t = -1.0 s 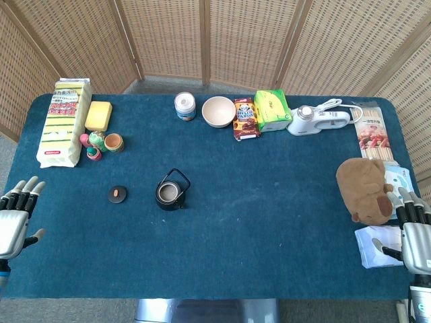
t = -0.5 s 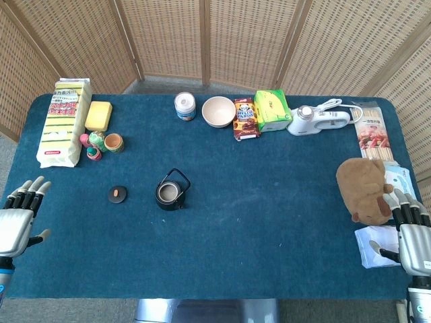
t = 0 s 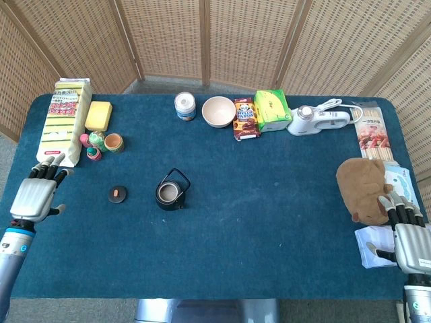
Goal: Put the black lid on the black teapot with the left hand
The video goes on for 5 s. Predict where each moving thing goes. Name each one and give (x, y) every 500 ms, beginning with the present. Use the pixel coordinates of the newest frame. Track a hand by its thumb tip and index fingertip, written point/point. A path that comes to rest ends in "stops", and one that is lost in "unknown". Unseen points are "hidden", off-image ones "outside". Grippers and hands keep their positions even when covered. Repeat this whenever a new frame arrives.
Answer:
black round teapot lid: (117, 194) (117, 194) (117, 194) (117, 194) (117, 194) (117, 194) (117, 194) (118, 192) (144, 190) (160, 189) (167, 192)
left robot hand: (64, 207)/(72, 172) (84, 203)/(95, 170) (98, 205)/(112, 174) (104, 206)/(118, 175) (108, 207)/(122, 177) (114, 201)/(124, 183) (116, 196)/(123, 182) (115, 194)/(124, 178) (138, 197)/(152, 177) (154, 195)/(167, 176) (162, 197)/(173, 179)
right robot hand: (368, 244)/(380, 197) (369, 244)/(382, 197) (371, 244)/(385, 197) (372, 244)/(386, 197) (373, 244)/(388, 197) (374, 244)/(389, 196) (374, 244)/(389, 196) (374, 244)/(389, 197) (372, 246)/(387, 199) stops

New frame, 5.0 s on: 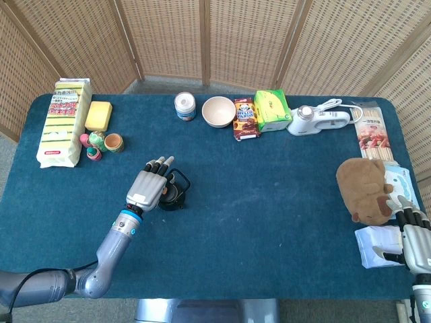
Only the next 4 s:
left robot hand: (162, 197)/(173, 179) (160, 201)/(174, 175) (159, 204)/(174, 172) (154, 197)/(169, 164) (161, 197)/(176, 166) (163, 196)/(178, 165) (164, 196)/(179, 165) (120, 191)/(136, 146) (63, 219)/(66, 169)

